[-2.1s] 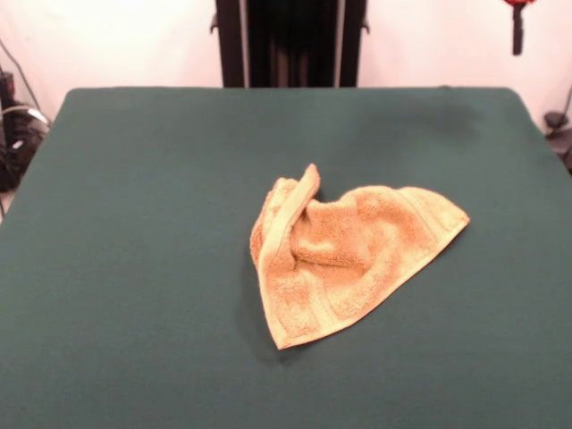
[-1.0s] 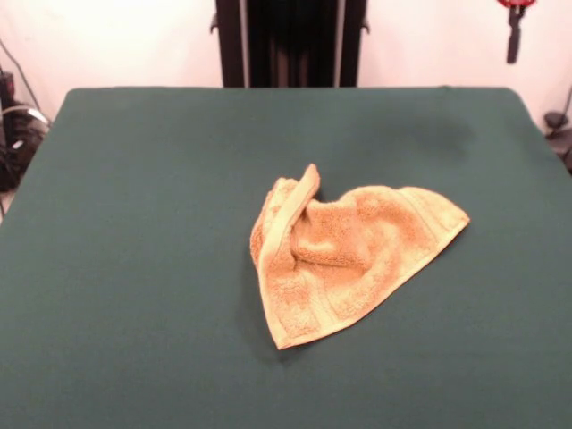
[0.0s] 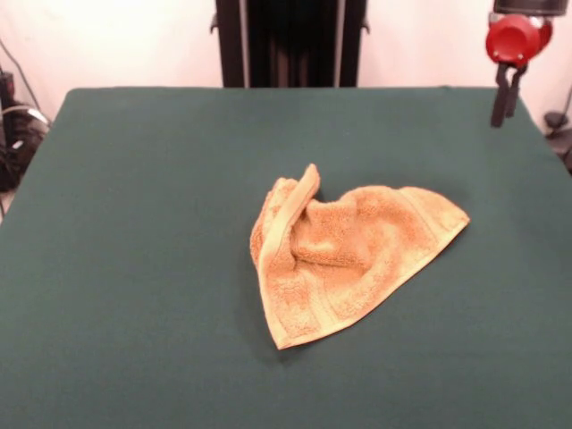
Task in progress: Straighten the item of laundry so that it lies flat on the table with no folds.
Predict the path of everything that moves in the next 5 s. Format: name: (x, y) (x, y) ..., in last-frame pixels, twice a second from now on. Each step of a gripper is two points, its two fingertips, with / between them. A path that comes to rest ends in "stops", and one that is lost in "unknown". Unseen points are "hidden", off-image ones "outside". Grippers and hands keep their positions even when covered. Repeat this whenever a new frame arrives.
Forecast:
gripper: (512, 120)/(503, 128) (520, 143)/(507, 152) (536, 157)/(520, 167) (537, 181)/(519, 194) (506, 209)/(489, 227) (458, 236)/(439, 257) (376, 244)/(349, 265) (301, 203)/(269, 220) (306, 184)/(275, 199) (336, 191)/(309, 206) (370, 212)/(347, 226)

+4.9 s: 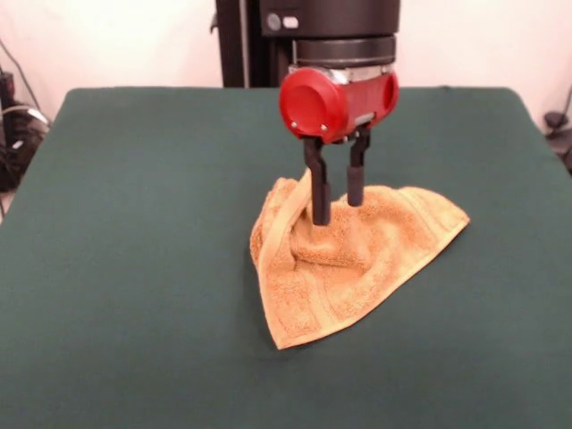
orange towel: (342, 250) (342, 250) (342, 250) (344, 252) (346, 255) (347, 259) (348, 262) (352, 268) (358, 278) (365, 285) (368, 288)
gripper: (361, 206)/(337, 220) (377, 228)/(356, 243) (369, 251)/(349, 267) (370, 268)/(352, 285) (375, 281)/(355, 298) (377, 288)/(356, 305) (381, 296)/(359, 313) (386, 304)/(364, 320) (403, 322)/(378, 337) (411, 332)/(383, 346) (412, 333)/(381, 344)

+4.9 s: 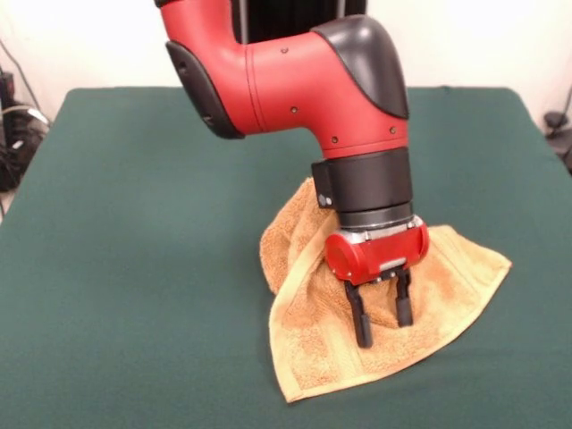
orange towel: (367, 288) (369, 287) (374, 286) (388, 278) (412, 260) (430, 233) (436, 209) (436, 198) (431, 198) (427, 194) (421, 192)
gripper: (412, 332)/(383, 346) (412, 333)/(381, 344) (413, 332)/(380, 340) (424, 327)/(391, 335) (443, 313)/(410, 320) (479, 270)/(451, 280) (494, 226)/(465, 236) (500, 197)/(472, 206) (495, 196)/(467, 205) (473, 202)/(473, 202) (470, 194)/(470, 194)

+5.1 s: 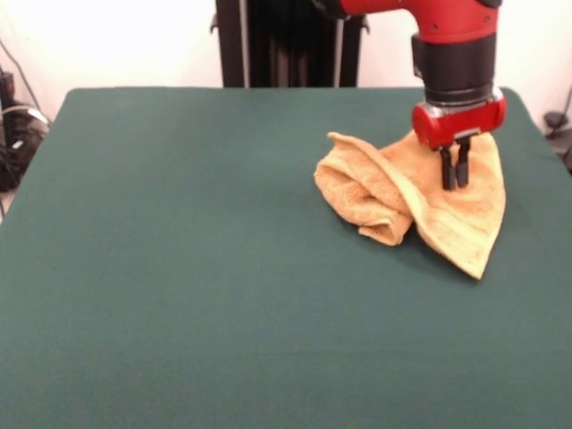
orange towel: (420, 191) (414, 192) (408, 193) stops
gripper: (463, 185)/(463, 185) (457, 176)/(457, 176) (456, 175)/(446, 178) (463, 172)/(433, 181) (441, 162)/(410, 171) (396, 146)/(362, 156) (331, 168)/(294, 175) (291, 175)/(255, 182) (276, 172)/(238, 178) (285, 167)/(250, 173) (303, 162)/(270, 169)

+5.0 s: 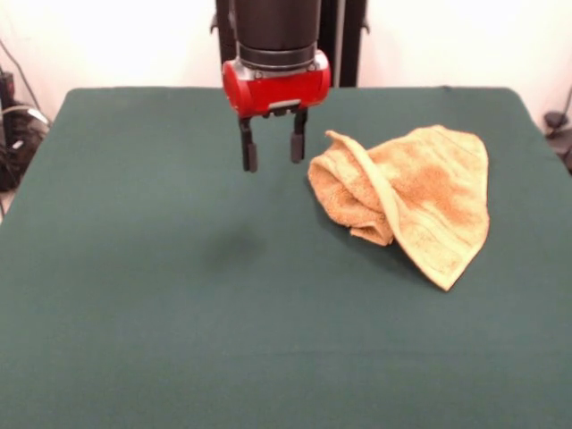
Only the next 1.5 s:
gripper: (295, 163)/(261, 170) (315, 157)/(283, 164) (343, 138)/(312, 146) (382, 110)/(350, 118)

